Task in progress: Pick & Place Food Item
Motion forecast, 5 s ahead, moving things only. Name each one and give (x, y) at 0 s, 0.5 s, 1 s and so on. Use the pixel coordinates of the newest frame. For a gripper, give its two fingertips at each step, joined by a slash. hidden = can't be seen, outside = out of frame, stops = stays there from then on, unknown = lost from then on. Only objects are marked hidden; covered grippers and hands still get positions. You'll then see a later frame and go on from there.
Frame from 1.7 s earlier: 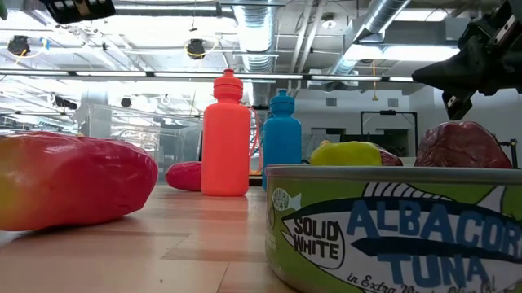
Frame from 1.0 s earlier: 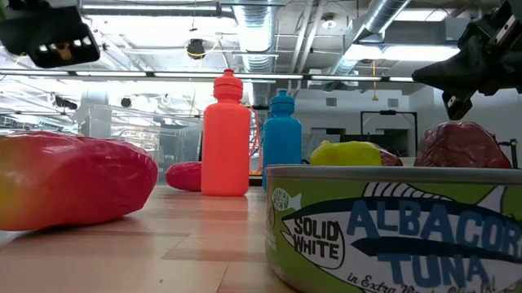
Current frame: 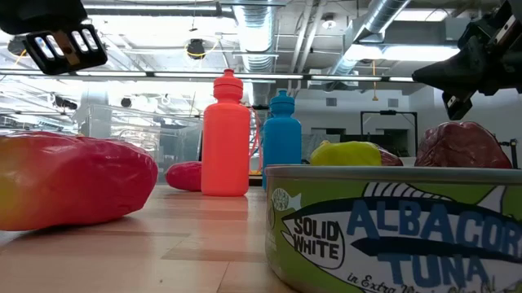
green water bottle: hidden hidden (0, 28) (8, 81) (20, 169) (6, 175) (4, 174) (8, 174) (11, 174) (27, 162) (65, 95)
robot's left gripper: outside outside outside outside outside (122, 52)/(68, 31) (84, 102)/(21, 77) (59, 117)/outside (41, 165)/outside (43, 167)/outside (117, 72)/(67, 53)

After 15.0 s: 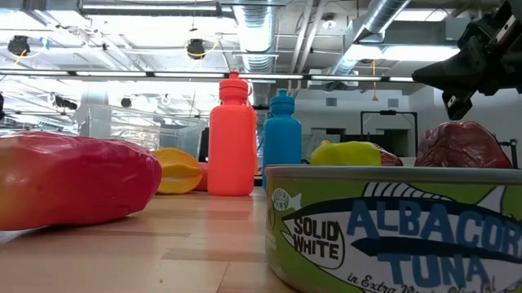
red water bottle: (232, 138) (232, 138) (232, 138) (232, 138) (232, 138) (232, 138) (232, 138) (233, 137) (235, 136) (176, 55) hidden
yellow star fruit: (171, 171) (171, 171) (171, 171) (171, 171) (171, 171) (171, 171) (171, 171) (171, 171) (171, 171) (163, 170) (161, 170)
robot's right gripper: (415, 77)/(415, 77) (415, 77)/(415, 77) (414, 77)/(414, 77) (409, 74)/(409, 74) outside/(399, 1) (286, 10)/(298, 28) (218, 64)/(233, 74) (225, 78)/(235, 84) (228, 81)/(231, 83) outside/(195, 2) outside

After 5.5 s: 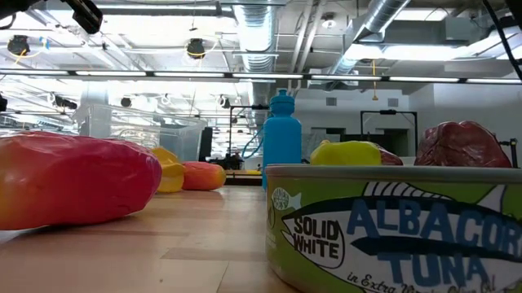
robot's left gripper: outside outside outside outside outside outside outside outside outside outside (34, 52)/(32, 46)

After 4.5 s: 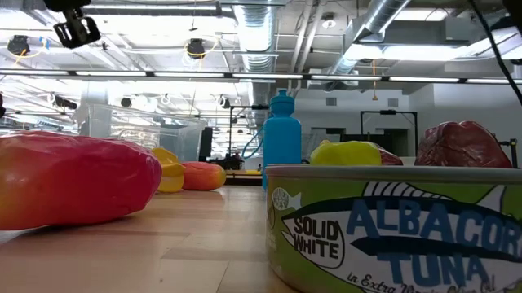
robot's left gripper: outside (34, 52)/(32, 46) (27, 31)/outside outside outside outside outside outside outside outside outside

